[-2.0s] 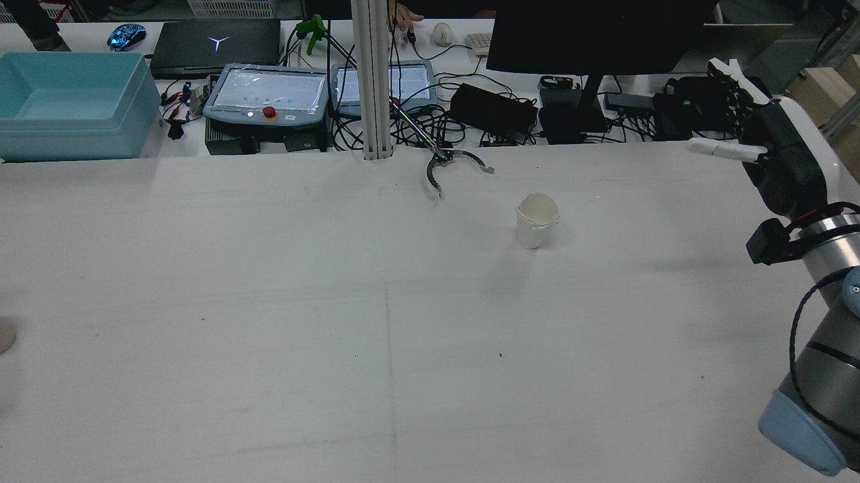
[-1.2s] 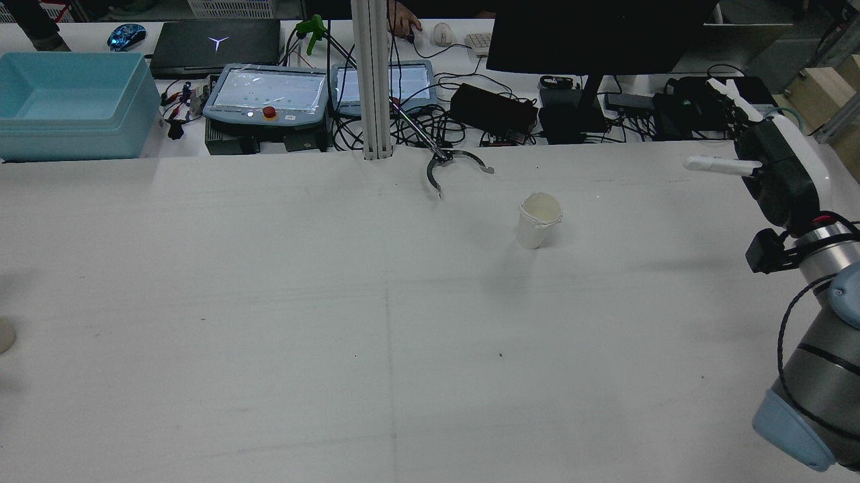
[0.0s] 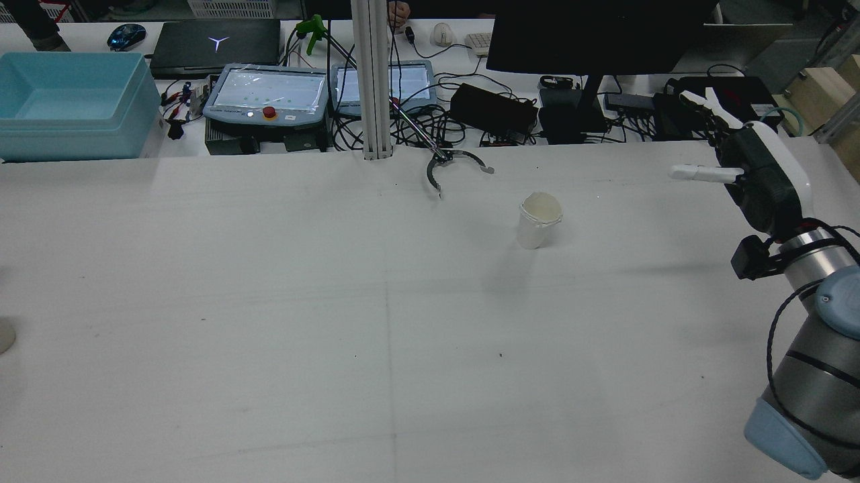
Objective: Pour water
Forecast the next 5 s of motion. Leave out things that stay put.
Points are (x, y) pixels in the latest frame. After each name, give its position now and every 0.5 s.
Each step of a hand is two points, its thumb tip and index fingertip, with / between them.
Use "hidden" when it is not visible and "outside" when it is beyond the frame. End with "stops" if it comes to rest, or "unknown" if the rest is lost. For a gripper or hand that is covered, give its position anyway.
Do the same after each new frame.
right robot hand: (671, 172)/(681, 93) (666, 168)/(677, 90) (665, 166)/(675, 88) (663, 164)/(673, 88) (662, 164)/(672, 89) (662, 164)/(672, 89) (663, 164)/(672, 89) (664, 165)/(672, 89) (664, 166)/(671, 89) (661, 168)/(667, 92) (655, 168)/(663, 96)

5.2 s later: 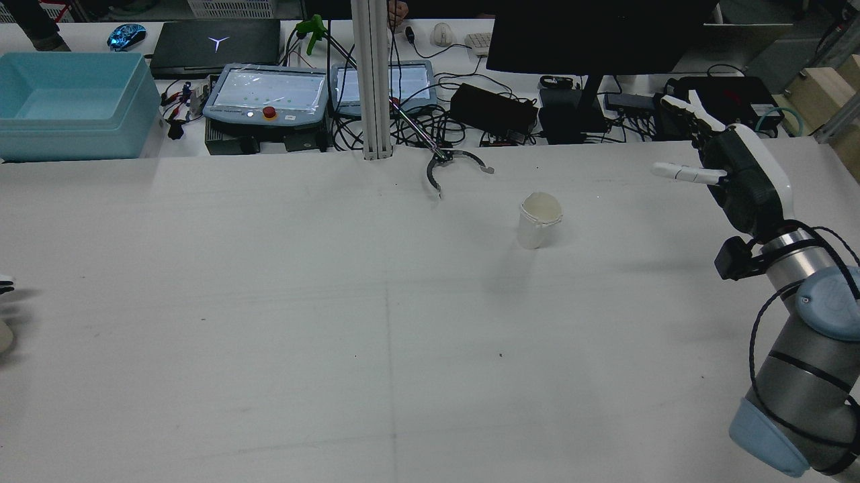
reacher grabber tool with green handle: (396, 107) (396, 107) (396, 107) (396, 107) (399, 103) (403, 91) (407, 71) hidden hidden hidden hidden
left robot hand: (0, 342)/(13, 282) (0, 333)/(23, 268) (0, 333)/(22, 267) (0, 335)/(19, 269) (0, 337)/(17, 270) (0, 340)/(14, 273) (0, 343)/(8, 277) (0, 344)/(7, 278) (0, 345)/(5, 279) (0, 345)/(6, 278) (14, 334)/(30, 270)
right robot hand: (653, 168)/(661, 98) (622, 185)/(625, 124) (596, 209)/(599, 155) (570, 226)/(574, 175) (559, 233)/(564, 182) (549, 236)/(555, 187) (535, 231)/(544, 185) (525, 233)/(535, 188) (518, 236)/(529, 190) (513, 236)/(523, 190) (513, 229)/(520, 183)
human hand: (407, 12)/(398, 26) (406, 12)/(396, 26) (406, 12)/(396, 26) (406, 11)/(395, 23) (370, 17)/(355, 30) (344, 20)/(326, 34) (351, 13)/(336, 24) (353, 11)/(347, 19) outside outside outside

